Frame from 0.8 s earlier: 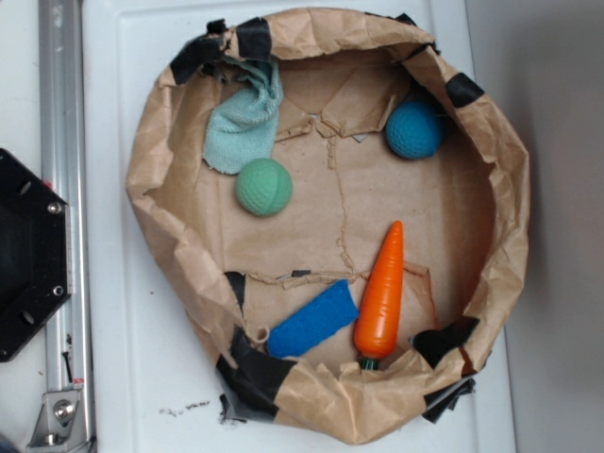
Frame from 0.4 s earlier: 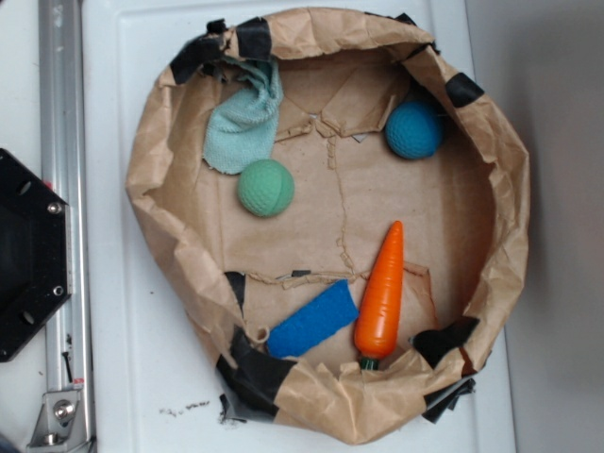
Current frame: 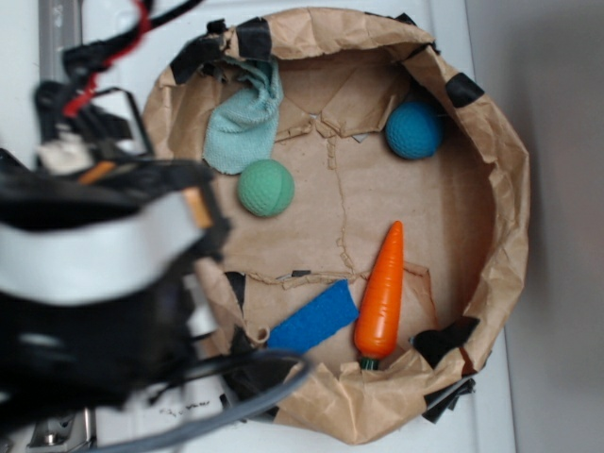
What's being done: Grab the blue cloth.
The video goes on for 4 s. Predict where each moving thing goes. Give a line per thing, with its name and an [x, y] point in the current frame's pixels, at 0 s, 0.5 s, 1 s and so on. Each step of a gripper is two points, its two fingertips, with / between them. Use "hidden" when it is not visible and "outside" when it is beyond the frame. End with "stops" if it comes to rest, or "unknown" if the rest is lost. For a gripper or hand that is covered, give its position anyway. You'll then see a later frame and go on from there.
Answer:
light blue cloth: [243, 121] [243, 121] [243, 121] [243, 121] [243, 121] [245, 119] [255, 109] [259, 105] [255, 103]
green ball: [265, 188] hidden hidden hidden hidden hidden [264, 195] [260, 185] [249, 177]
black robot gripper: [142, 165]/[206, 316] [275, 138]/[325, 238] [299, 129]/[349, 219] [290, 134]/[346, 214] [264, 116]/[326, 191] [242, 94]/[305, 171] [251, 94]/[296, 177] [252, 92]/[284, 168] [243, 97]/[268, 158]

